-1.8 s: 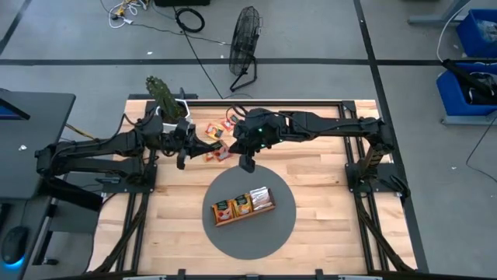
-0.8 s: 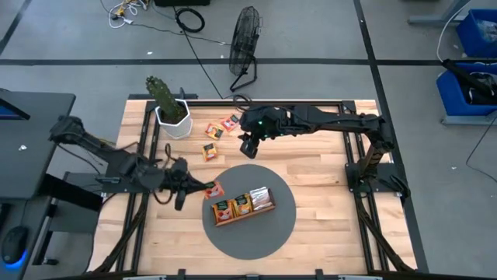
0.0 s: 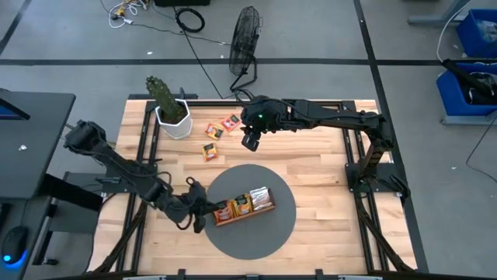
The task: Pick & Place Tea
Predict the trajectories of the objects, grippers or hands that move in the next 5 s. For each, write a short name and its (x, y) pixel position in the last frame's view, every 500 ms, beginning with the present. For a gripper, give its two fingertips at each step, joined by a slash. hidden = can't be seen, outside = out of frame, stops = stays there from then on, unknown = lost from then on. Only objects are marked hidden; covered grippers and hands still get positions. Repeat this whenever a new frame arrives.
yellow tea packet: (210, 152) (210, 152) (210, 152) (210, 152) (210, 152) (210, 152) (210, 152) (212, 155) (214, 158) stops
robot's left gripper: (219, 208)/(219, 208) (220, 211)/(220, 211) (219, 209)/(220, 214) (211, 179)/(213, 184) (200, 152)/(204, 156) (204, 154)/(208, 152) (200, 148)/(204, 146) (207, 146)/(210, 149) (204, 152)/(208, 155) (207, 160)/(208, 160) (210, 150)/(212, 155)

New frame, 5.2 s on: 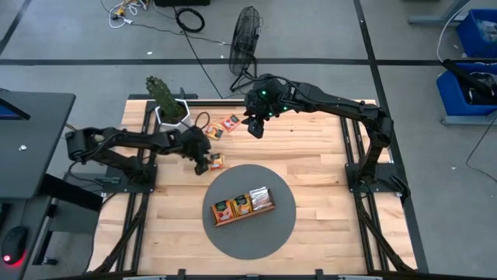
yellow tea packet: (216, 161) (217, 159) (217, 164) (210, 164) (210, 164) (210, 164) (215, 161) (215, 161) (214, 160) hidden (216, 120)
robot's left gripper: (209, 154)/(212, 162) (210, 158)/(212, 164) (210, 161)/(211, 161) (205, 157)/(205, 158) (203, 165)/(204, 175) (203, 167)/(203, 178) (206, 160)/(207, 172) (212, 162)/(212, 173) (212, 164)/(212, 170) (208, 160)/(208, 160) (215, 127)/(215, 127)
robot's right gripper: (242, 123)/(244, 115) (242, 123)/(244, 115) (242, 120)/(245, 113) (241, 120)/(245, 113) (241, 119)/(244, 112) (242, 119)/(245, 112) (243, 120)/(246, 113) (242, 119)/(246, 112) (242, 119)/(246, 112) (239, 120)/(242, 113) (231, 120)/(235, 115)

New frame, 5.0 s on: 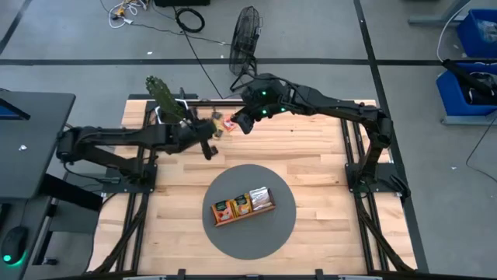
yellow tea packet: (216, 120) (212, 103) (215, 103) (216, 101) (216, 100) (226, 103) (228, 121) (225, 130) (223, 135) (218, 133) (215, 139)
robot's left gripper: (215, 127)/(215, 127) (214, 112)/(214, 112) (218, 111)/(218, 111) (218, 110)/(219, 110) (221, 113)/(222, 115) (211, 109)/(214, 115) (204, 109)/(205, 114) (214, 125)/(215, 134) (218, 130)/(218, 134) (213, 128)/(213, 128) (210, 136)/(210, 136)
robot's right gripper: (231, 120)/(235, 115) (222, 110)/(226, 107) (221, 103)/(226, 101) (219, 104)/(224, 104) (221, 100)/(221, 100) (231, 97)/(231, 97) (230, 123)/(230, 123) (227, 132)/(227, 132) (226, 135)/(226, 135) (234, 132)/(235, 126) (253, 113)/(258, 103)

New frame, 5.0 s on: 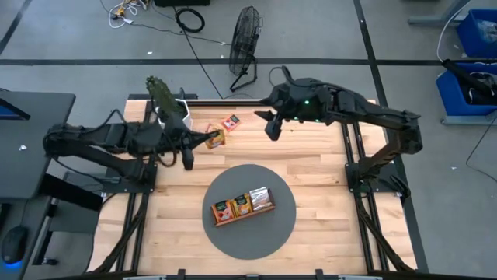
yellow tea packet: (215, 139) (231, 173) (237, 190) (242, 204) stops
robot's left gripper: (210, 136)/(210, 136) (227, 170)/(227, 170) (238, 201)/(238, 201) (243, 204)/(243, 204) (242, 205)/(242, 205) (238, 200)/(242, 206) (233, 185)/(238, 191) (220, 155)/(223, 160) (198, 127)/(201, 133) (202, 123)/(205, 129) (214, 133)/(216, 140)
robot's right gripper: (253, 113)/(258, 103) (261, 113)/(264, 102) (266, 118)/(268, 107) (268, 120)/(270, 110) (268, 121)/(270, 110) (268, 122)/(270, 112) (266, 124)/(267, 114) (254, 132)/(257, 124) (246, 129)/(250, 125) (250, 118)/(255, 114) (253, 115)/(257, 110)

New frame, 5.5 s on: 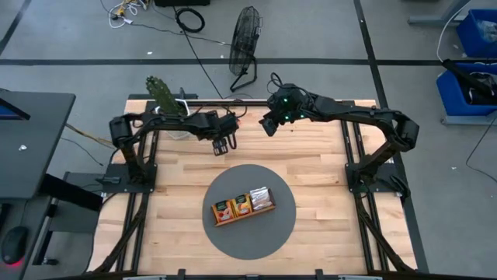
robot's left gripper: (218, 129)/(221, 139) (219, 129)/(222, 138) (217, 131)/(220, 140) (217, 136)/(219, 140) (219, 145)/(219, 145) (224, 149)/(224, 149) (219, 135)/(222, 144) (215, 127)/(221, 137) (216, 135)/(221, 145) (215, 140)/(218, 145) (218, 137)/(219, 137)

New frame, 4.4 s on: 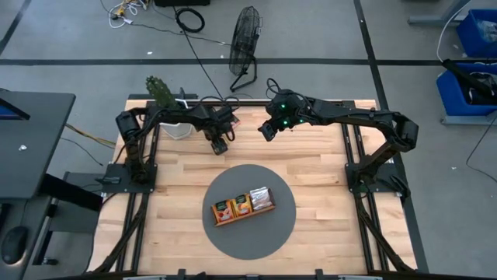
yellow tea packet: hidden hidden (226, 125) (239, 123) (245, 123) (250, 122) (255, 125) (258, 140) (262, 155) (261, 169) (244, 176)
robot's left gripper: (215, 139)/(219, 146) (217, 139)/(218, 140) (222, 125)/(223, 126) (236, 124)/(236, 124) (239, 125)/(240, 125) (240, 126)/(241, 127) (237, 127)/(239, 129) (233, 132)/(235, 133) (225, 135)/(226, 136) (213, 153)/(213, 154) (223, 165)/(223, 175)
robot's right gripper: (258, 130)/(263, 125) (258, 130)/(262, 125) (252, 127)/(256, 123) (243, 125)/(248, 123) (245, 126)/(250, 125) (248, 127)/(248, 126) (262, 123)/(262, 123) (276, 137)/(276, 137) (278, 146)/(278, 146) (265, 170)/(265, 170) (247, 173)/(247, 173)

